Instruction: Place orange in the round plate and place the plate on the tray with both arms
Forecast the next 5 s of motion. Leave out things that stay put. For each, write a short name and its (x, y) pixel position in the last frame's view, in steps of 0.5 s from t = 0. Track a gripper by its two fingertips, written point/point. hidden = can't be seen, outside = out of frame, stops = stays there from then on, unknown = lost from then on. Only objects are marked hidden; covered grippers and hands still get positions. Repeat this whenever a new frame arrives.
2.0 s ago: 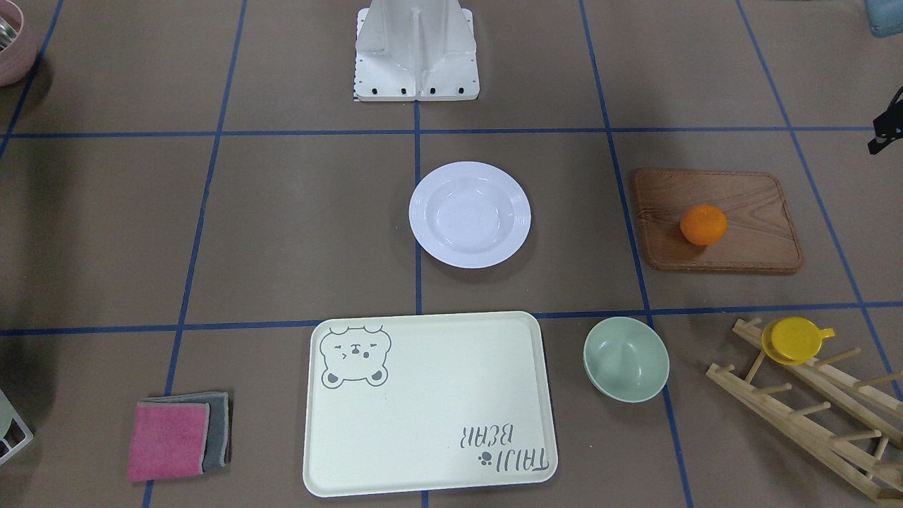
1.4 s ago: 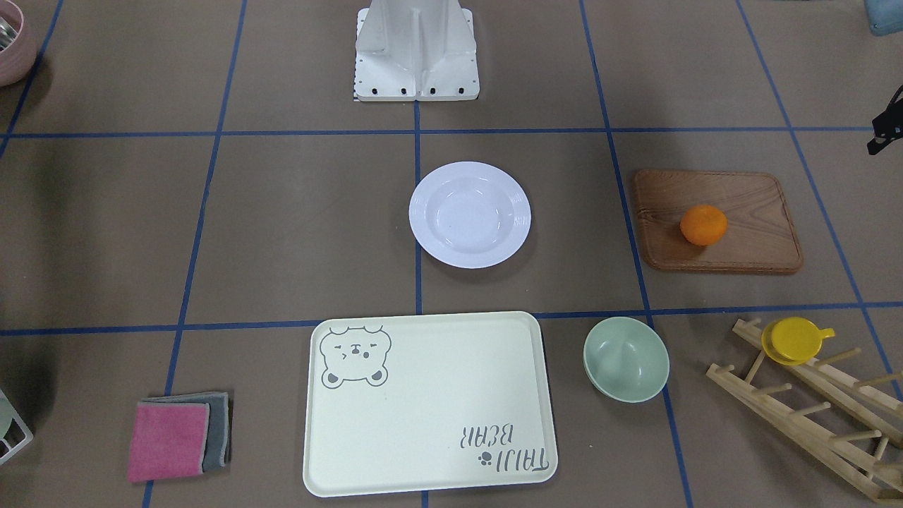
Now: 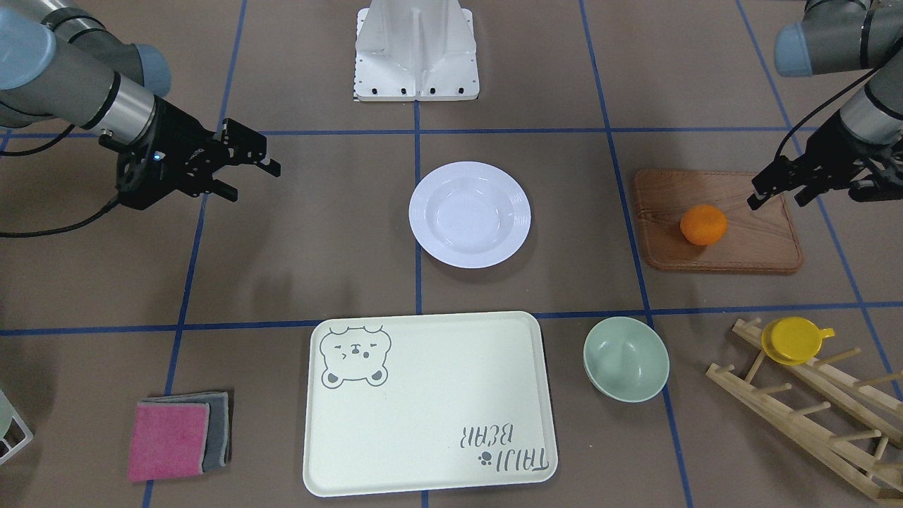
orange: (704, 224) (704, 224) (704, 224) (702, 226) (700, 227) (683, 230) (644, 227) (560, 212) (520, 211) (480, 210) (469, 211)
robot's left gripper: (797, 202)/(752, 204) (757, 209)/(713, 213) (732, 215)/(688, 220) (727, 221)/(684, 227) (718, 226)/(676, 232) (705, 229)/(670, 233) (665, 230)/(628, 236) (569, 207)/(532, 215) (520, 193)/(483, 199) (512, 186)/(466, 193) (533, 187)/(486, 192)
robot's right gripper: (279, 173)/(239, 197) (318, 165)/(281, 187) (325, 164)/(288, 186) (328, 166)/(291, 187) (332, 166)/(295, 187) (335, 165)/(298, 186) (371, 158)/(340, 178) (398, 176)/(370, 195) (419, 197)/(391, 215) (436, 206)/(407, 223) (445, 210)/(416, 225)

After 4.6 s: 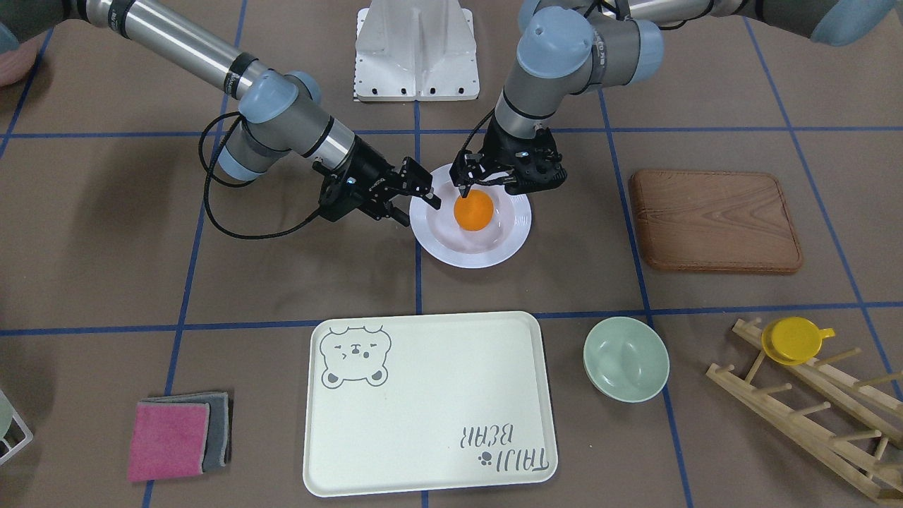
orange: (474, 210) (469, 211) (463, 212) (460, 213) (474, 210) (488, 208) (518, 207) (534, 204) (532, 232) (531, 266) (531, 299)
white round plate: (470, 214) (474, 214) (478, 213) (483, 211) (495, 209) (508, 206) (513, 203) (514, 201) (511, 227) (509, 257) (506, 288)
robot's left gripper: (513, 186)/(467, 193) (537, 187)/(490, 191) (546, 187)/(499, 191) (547, 188)/(500, 193) (548, 189)/(501, 193) (552, 190)/(505, 194) (559, 190)/(511, 194) (560, 189)/(513, 193) (567, 190)/(520, 194) (631, 197)/(582, 195) (724, 213)/(672, 204)
robot's right gripper: (438, 207)/(410, 223) (446, 210)/(418, 226) (451, 206)/(424, 222) (450, 206)/(426, 221) (455, 211)/(438, 220) (464, 204)/(450, 212) (464, 203)/(463, 204) (468, 198)/(466, 199) (475, 189)/(474, 190) (471, 204)/(470, 205) (445, 258)/(444, 259)

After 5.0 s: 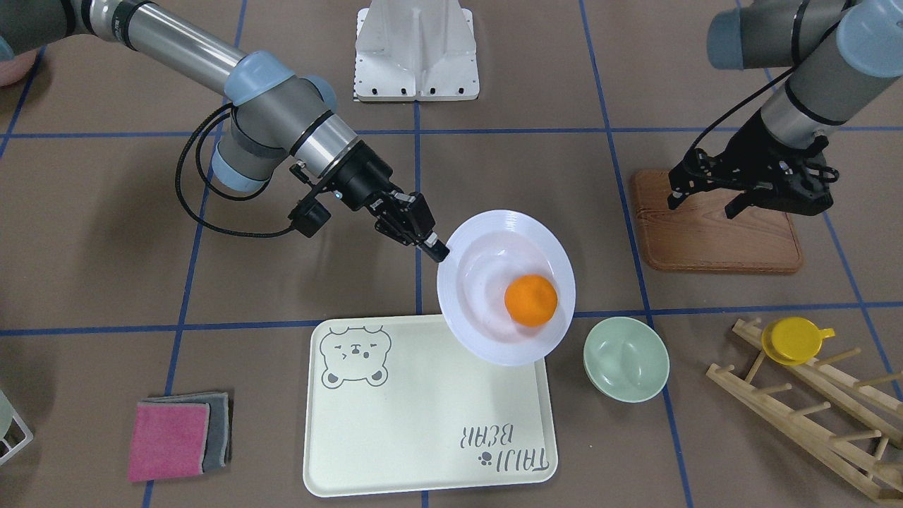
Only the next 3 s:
orange: (531, 299) (491, 345) (452, 390) (433, 405) (423, 406) stops
white round plate: (506, 288) (469, 331) (432, 374) (421, 386) stops
robot's left gripper: (724, 213)/(672, 204) (747, 216)/(693, 207) (753, 217)/(700, 207) (756, 216)/(702, 207) (758, 216)/(704, 207) (801, 211)/(745, 200) (871, 193)/(814, 182)
robot's right gripper: (445, 258)/(444, 259) (389, 330)/(389, 329) (373, 341)/(372, 341) (380, 336)/(370, 334) (366, 313)/(322, 308) (246, 299)/(184, 303) (66, 272)/outside

